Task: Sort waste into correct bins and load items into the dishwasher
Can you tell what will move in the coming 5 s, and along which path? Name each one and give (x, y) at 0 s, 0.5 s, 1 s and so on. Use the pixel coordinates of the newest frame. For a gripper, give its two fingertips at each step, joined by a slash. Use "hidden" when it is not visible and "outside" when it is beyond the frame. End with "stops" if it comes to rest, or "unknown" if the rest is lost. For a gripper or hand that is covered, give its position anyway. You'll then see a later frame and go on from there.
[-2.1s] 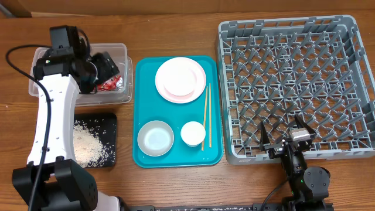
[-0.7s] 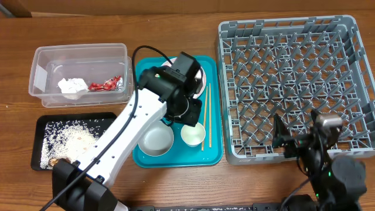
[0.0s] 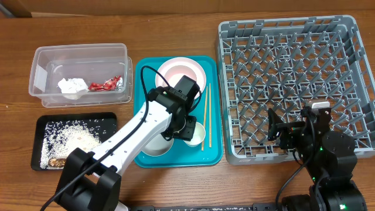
white cup: (193, 134) (193, 137) (186, 91) (189, 72) (203, 77) (212, 83) (212, 82) (203, 56) (206, 78) (208, 86) (208, 86)
small pink bowl: (179, 80) (179, 80) (179, 80) (179, 80) (179, 80) (179, 80) (179, 80) (179, 80) (167, 78) (163, 78) (163, 78)
robot's left gripper: (177, 134)/(188, 136) (181, 136)/(182, 136) (182, 94)/(182, 94) (173, 73)/(173, 73) (194, 83)/(194, 83) (199, 84)/(199, 84) (200, 83)/(200, 83) (192, 82)/(194, 81) (183, 83)/(183, 83) (180, 93)/(190, 92) (195, 94)/(213, 89)
robot's right gripper: (269, 112)/(303, 107) (269, 109)/(303, 104) (250, 108)/(277, 95) (226, 101)/(226, 80) (226, 98)/(222, 83) (225, 97)/(221, 83) (217, 94)/(215, 83) (216, 87)/(216, 79) (215, 93)/(216, 86) (223, 92)/(241, 90) (258, 91)/(289, 93)

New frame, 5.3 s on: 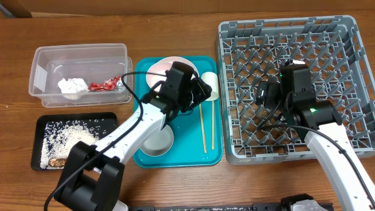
white cup: (209, 86) (207, 85) (206, 84) (208, 85) (208, 84) (206, 80) (189, 69) (195, 73) (210, 83) (218, 89) (219, 90)
robot's left gripper: (200, 95)/(210, 88) (209, 94)/(214, 86) (213, 90)/(215, 87) (216, 85)/(217, 84) (213, 82)/(213, 82) (206, 74)/(206, 74) (191, 65)/(191, 65) (178, 64)/(178, 64) (207, 83)/(207, 83) (214, 89)/(214, 89) (213, 89)/(213, 89)
robot's right gripper: (261, 90)/(293, 93) (262, 90)/(293, 93) (261, 90)/(292, 93) (260, 90)/(291, 93) (258, 91)/(289, 93) (258, 90)/(288, 93) (239, 86)/(266, 86) (233, 81)/(240, 73) (233, 85)/(240, 84) (229, 91)/(237, 92) (229, 99)/(234, 98)

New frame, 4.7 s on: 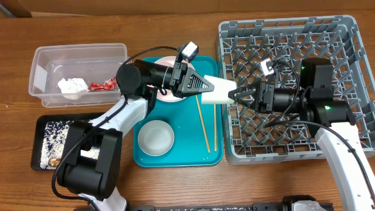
white cup: (219, 90) (219, 90) (228, 100) (228, 100) (226, 95) (226, 94) (226, 94) (226, 93) (226, 90) (250, 75) (266, 70)
robot's left gripper: (213, 89)/(213, 89) (214, 91)/(214, 91) (223, 99)/(223, 99) (223, 99)/(223, 99) (222, 94)/(222, 94) (222, 94)/(222, 94) (222, 94)/(222, 94) (221, 94)/(220, 93) (207, 83)/(206, 82) stops
robot's right gripper: (229, 97)/(234, 97) (230, 98)/(234, 95) (232, 94)/(232, 92) (232, 97)/(232, 98) (232, 98)/(232, 100) (232, 96)/(233, 97) (232, 96)/(233, 97) (232, 95)/(234, 96) (232, 90)/(235, 92) (246, 72)/(257, 77) (268, 74)/(286, 78)

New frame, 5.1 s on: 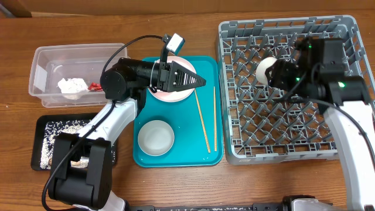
white cup: (268, 71) (264, 72) (260, 74) (257, 78) (252, 80) stops
robot's left gripper: (205, 83)/(204, 83) (205, 84)/(204, 84) (205, 84)/(204, 84) (205, 84)/(204, 84) (205, 84)/(203, 85) (163, 65)/(160, 65) (116, 45)/(109, 35) (93, 8)/(86, 1) outside outside outside
robot's right gripper: (267, 74)/(285, 78) (262, 70)/(279, 72) (257, 75)/(274, 76) (254, 79)/(277, 81) (252, 79)/(276, 81) (255, 65)/(280, 68) (252, 69)/(278, 72) stops

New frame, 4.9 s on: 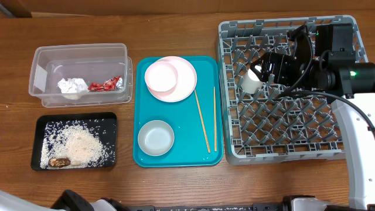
robot's left gripper: outside outside outside outside (57, 36)/(92, 15) (102, 77)/(134, 71) (118, 120)/(145, 116) (127, 146)/(149, 145) (89, 99)/(120, 90) (32, 104)/(69, 81) (40, 98)/(75, 77)
robot's right gripper: (251, 69)/(277, 72) (251, 69)/(277, 72) (251, 69)/(277, 72) (251, 69)/(277, 72) (251, 69)/(277, 72) (251, 69)/(277, 72) (251, 69)/(277, 72) (251, 69)/(277, 72) (251, 65)/(277, 67) (231, 68)/(253, 71) (189, 107)/(207, 101)

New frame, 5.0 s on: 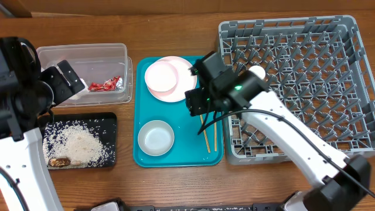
wooden chopstick: (202, 121) (202, 121) (202, 121) (202, 121) (202, 121) (197, 124) (194, 125) (193, 125) (200, 120) (207, 111) (212, 92)
robot's left gripper: (40, 98)/(75, 77) (48, 95)/(81, 75) (53, 95)/(84, 76) stops
robot's right gripper: (189, 107)/(207, 101) (190, 112)/(203, 108) (189, 117)/(203, 112) (190, 117)/(203, 112) (194, 118)/(207, 114) (192, 118)/(199, 116) (188, 120)/(192, 119) (192, 120)/(193, 120) (198, 116)/(199, 116) (206, 108)/(206, 108) (204, 85)/(204, 84)

